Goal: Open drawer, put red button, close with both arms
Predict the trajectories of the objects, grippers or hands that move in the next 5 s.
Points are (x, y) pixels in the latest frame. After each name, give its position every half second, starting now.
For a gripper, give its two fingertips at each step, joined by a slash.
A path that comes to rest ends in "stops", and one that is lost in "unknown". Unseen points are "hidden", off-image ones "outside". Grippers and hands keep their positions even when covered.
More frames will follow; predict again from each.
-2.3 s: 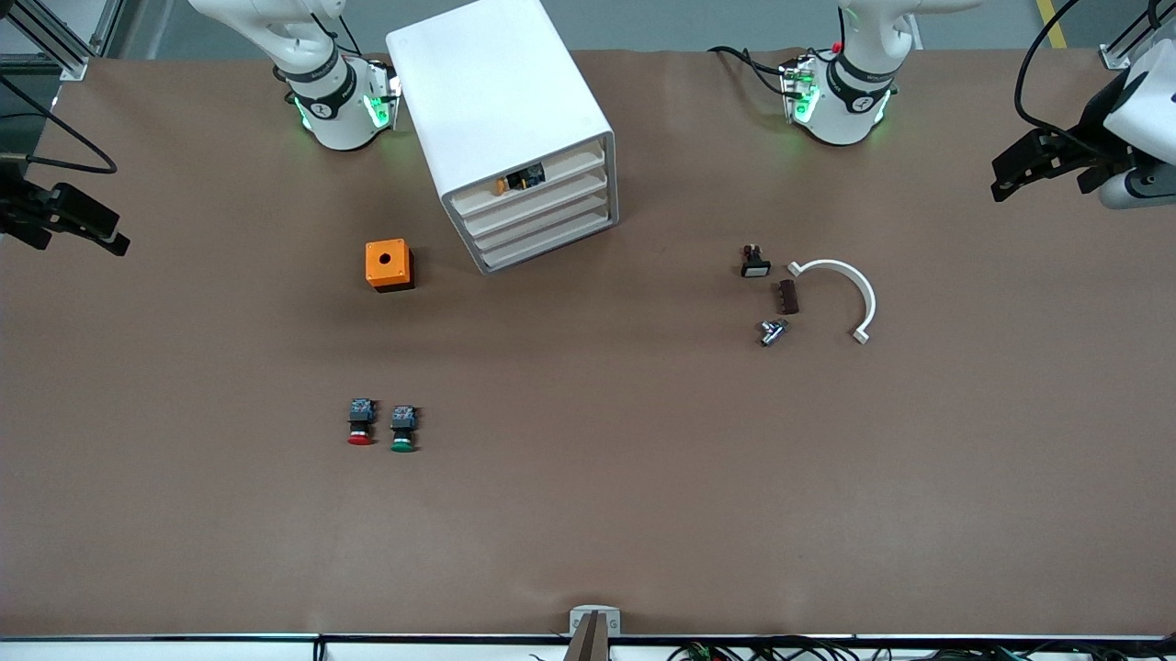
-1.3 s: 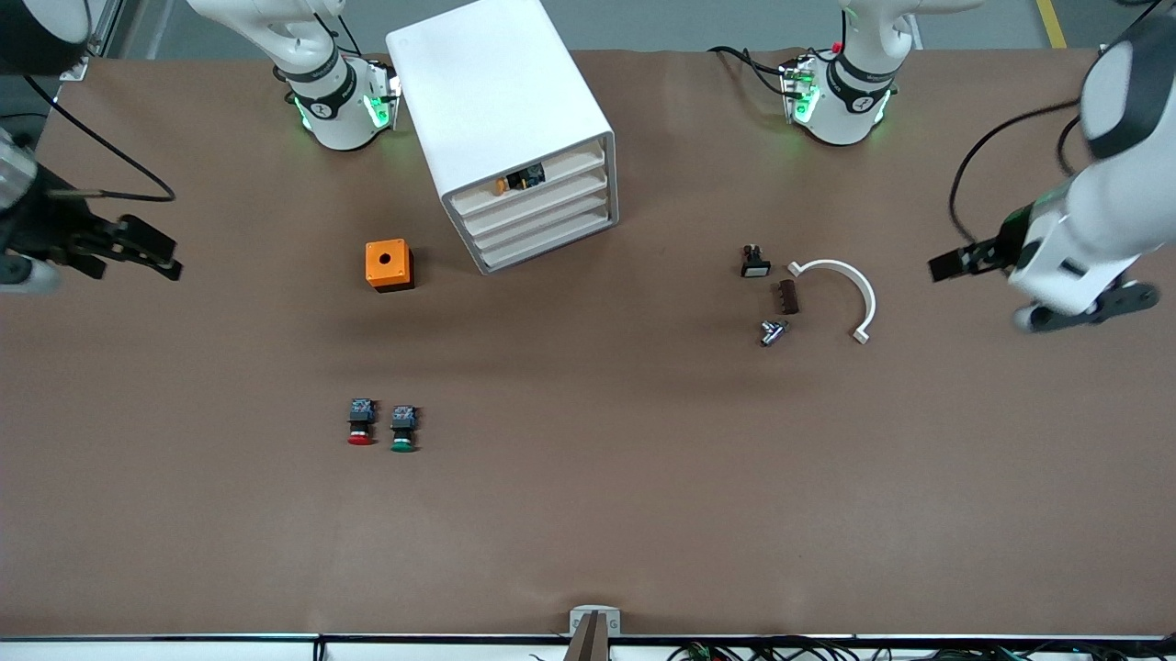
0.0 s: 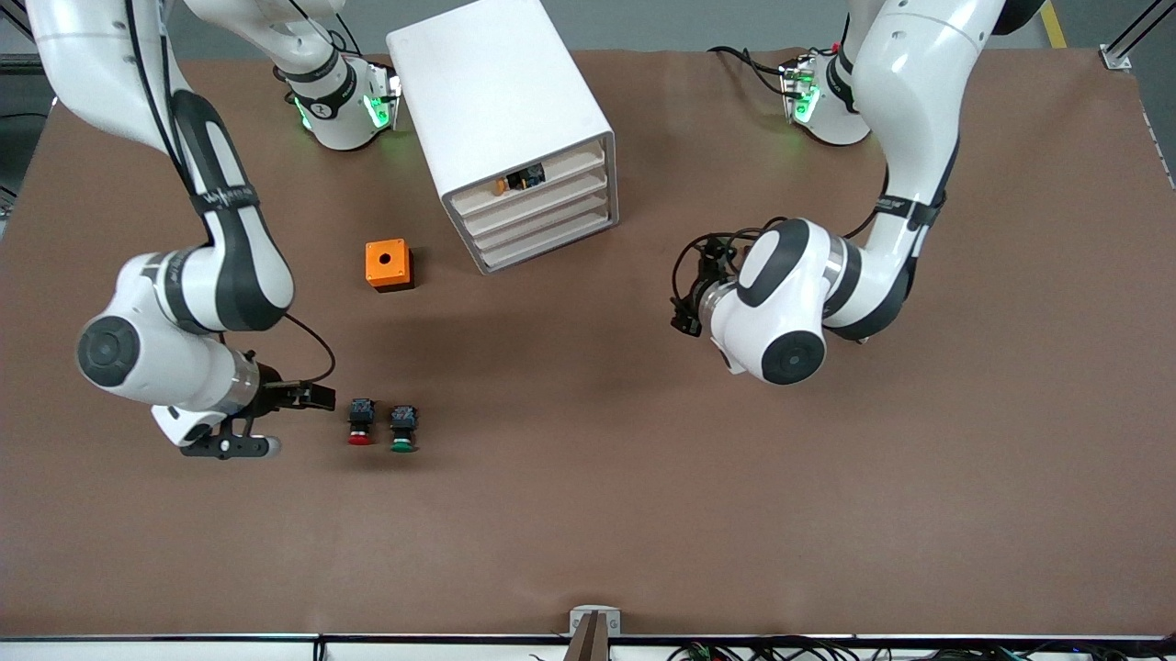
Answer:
red push button: (360, 420) (360, 420) (360, 420) (359, 420) (357, 420) (346, 417) (314, 395) (363, 345) (457, 295) (519, 280) (548, 279)
white drawer: (514, 156) (514, 156) (514, 156) (514, 156) (514, 156) (538, 204) (555, 241) stops
robot's left gripper: (675, 298)/(696, 249) (629, 274)/(628, 233) (583, 234)/(578, 205) (563, 208)/(558, 187) (560, 199)/(559, 194) (577, 241)/(576, 235) (606, 287)/(605, 270) (635, 319)/(638, 273) (691, 342)/(710, 295) (686, 336)/(726, 301) (696, 344)/(740, 313)
robot's right gripper: (278, 405)/(329, 404) (314, 415)/(361, 415) (331, 410)/(376, 411) (337, 409)/(375, 410) (347, 409)/(367, 410) (344, 405)/(364, 409) (311, 376)/(333, 382) (369, 318)/(390, 333) (468, 270)/(482, 291) (532, 259)/(541, 281) (568, 258)/(575, 279)

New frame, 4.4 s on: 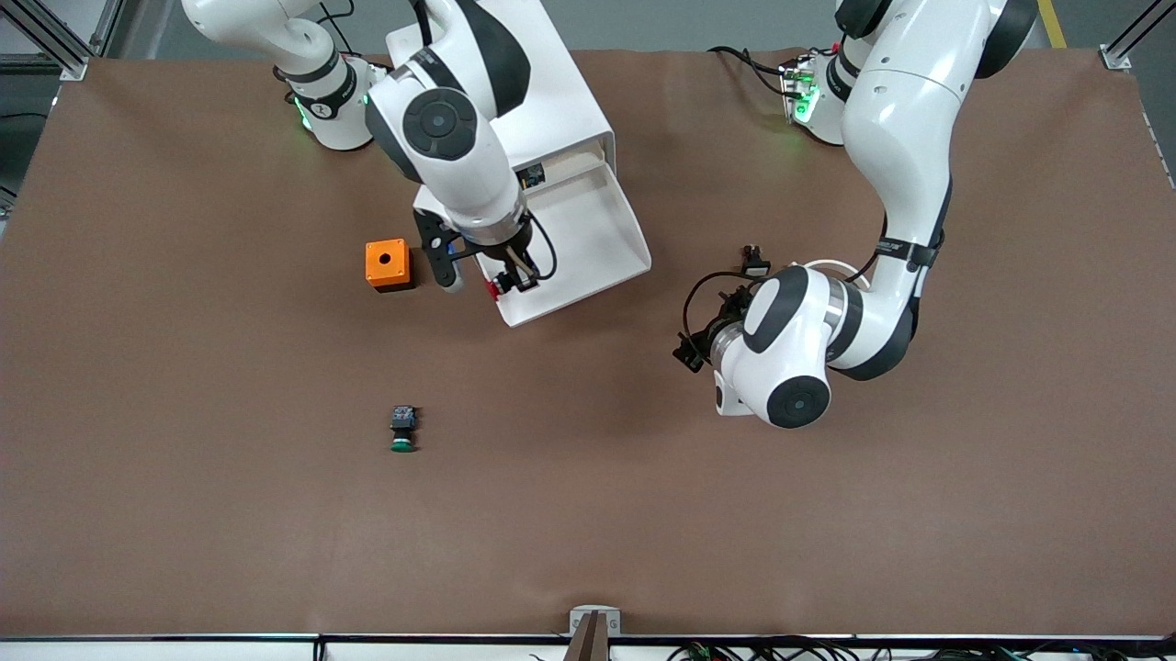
red push button: (509, 281) (545, 278) (557, 280) (559, 277) (559, 277) (559, 277) (555, 274) (536, 233) hidden hidden (520, 198)
white drawer: (555, 241) (555, 241) (555, 241) (555, 241) (555, 241) (555, 241) (551, 233) (529, 186) (514, 156) stops
robot's left gripper: (682, 335)/(718, 297) (699, 342)/(743, 311) (685, 349)/(729, 320) (677, 354)/(721, 325) (645, 355)/(691, 328) (605, 331)/(652, 310) (571, 300)/(620, 284) (539, 260)/(586, 245) (518, 228)/(564, 213) (523, 238)/(568, 219) (627, 350)/(674, 320)
robot's right gripper: (520, 260)/(529, 282) (563, 259)/(569, 280) (566, 258)/(575, 293) (522, 285)/(544, 332) (369, 330)/(405, 374) (221, 350)/(263, 385) (91, 320)/(154, 328) (59, 281)/(133, 284) (66, 273)/(140, 275) stops

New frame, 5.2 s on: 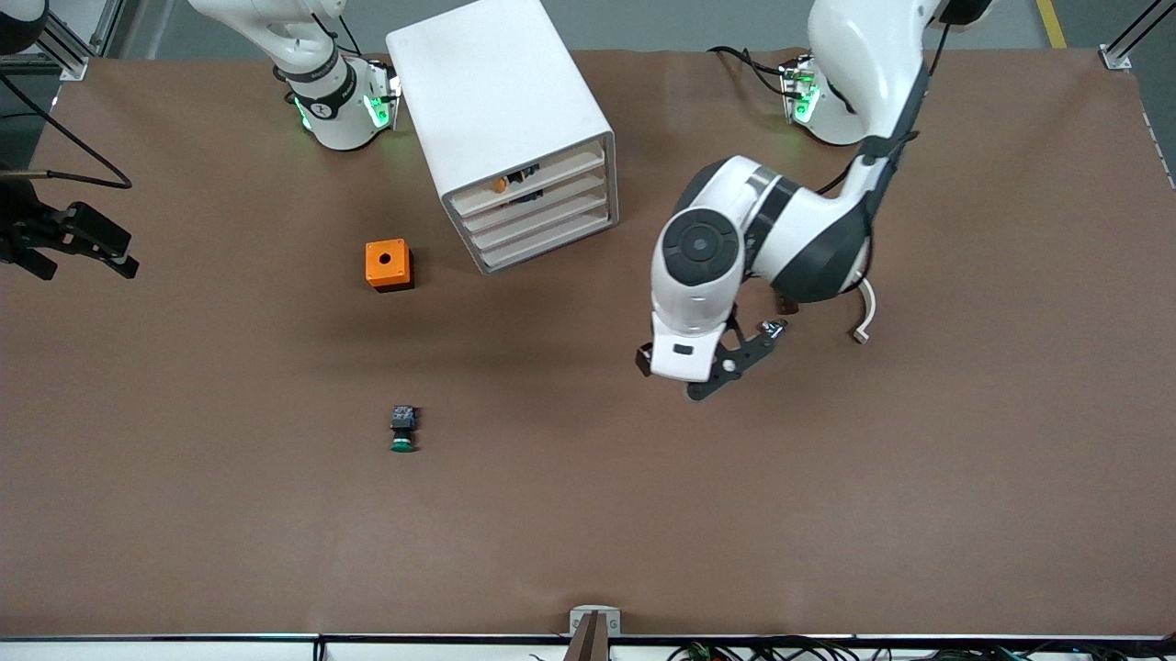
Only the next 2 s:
robot's left gripper: (658, 365)/(706, 332) (791, 354)/(851, 324) (915, 306)/(988, 287) (993, 272)/(1068, 260) (994, 228)/(1069, 218)

